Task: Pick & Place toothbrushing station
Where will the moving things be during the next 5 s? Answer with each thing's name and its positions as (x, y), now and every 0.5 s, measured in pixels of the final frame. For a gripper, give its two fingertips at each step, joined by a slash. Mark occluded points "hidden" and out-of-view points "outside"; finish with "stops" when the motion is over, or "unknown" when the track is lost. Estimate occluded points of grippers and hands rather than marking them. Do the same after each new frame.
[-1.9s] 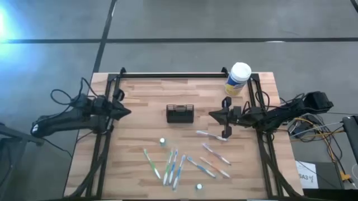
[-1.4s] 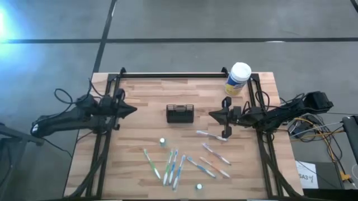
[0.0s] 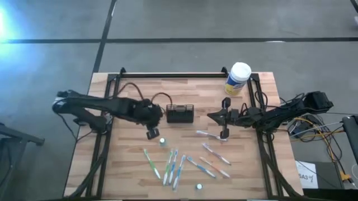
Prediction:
robot's left gripper: (157, 119)/(158, 123) (160, 128)/(163, 138) (161, 131)/(165, 140) (161, 132)/(163, 142) (160, 135)/(164, 145) (161, 135)/(164, 145) (161, 135)/(164, 144) (162, 138)/(163, 141) (158, 130)/(158, 133) (168, 108)/(167, 112) (173, 106)/(172, 110)

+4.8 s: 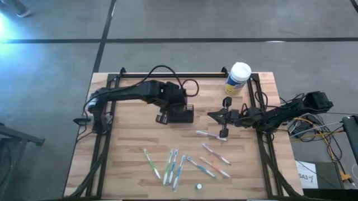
robot's left gripper: (171, 104)/(170, 108) (177, 107)/(175, 111) (179, 110)/(177, 113) (178, 111)/(176, 114) (177, 112)/(176, 115) (180, 110)/(177, 115) (180, 110)/(177, 116) (181, 108)/(178, 114) (167, 96)/(166, 103) (144, 103)/(144, 104) (139, 108)/(139, 109)

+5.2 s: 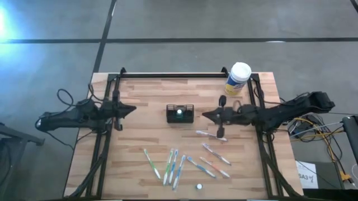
robot's right gripper: (202, 114)/(202, 114) (213, 136)/(212, 129) (206, 168)/(203, 157) (200, 191)/(197, 179) (200, 191)/(197, 181) (199, 192)/(196, 182) (200, 192)/(197, 183) (200, 193)/(197, 183) (200, 192)/(197, 184) (199, 189)/(198, 185) (187, 145)/(187, 141)

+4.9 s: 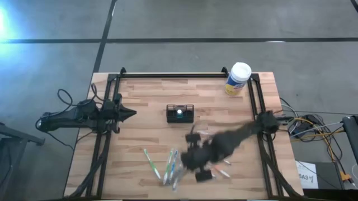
robot's right gripper: (189, 158)/(188, 154) (188, 116)/(187, 112) (185, 112)/(184, 109) (183, 112)/(182, 110) (184, 114)/(182, 112) (184, 115)/(183, 112) (183, 115)/(182, 112) (183, 116)/(182, 113) stops

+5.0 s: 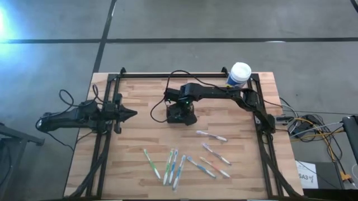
purple and white toothbrush: (212, 136) (212, 136) (212, 136) (212, 136) (212, 136) (212, 136) (212, 136) (212, 135) (205, 129) (193, 113) (194, 98)
robot's right gripper: (181, 117)/(180, 114) (182, 117)/(180, 112) (183, 109)/(180, 103) (193, 100)/(193, 94) (209, 120)/(209, 120) (211, 128)/(213, 125) (210, 137)/(212, 131) (210, 136)/(211, 133) (205, 129)/(205, 129) (191, 112)/(190, 112) (193, 96)/(193, 96)

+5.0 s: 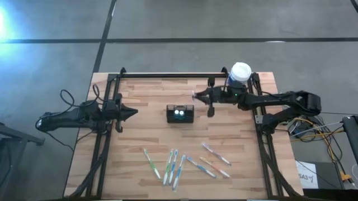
purple and white toothbrush: (194, 98) (189, 104) (189, 105) (188, 107) stops
robot's right gripper: (193, 96)/(193, 96) (188, 102)/(188, 102) (188, 104)/(188, 104) (187, 106)/(187, 106) (187, 107)/(187, 107) (187, 108)/(187, 104) (195, 105)/(194, 99) (213, 113)/(213, 111) (218, 131)/(218, 131) (219, 142)/(219, 141) (214, 151)/(216, 144)

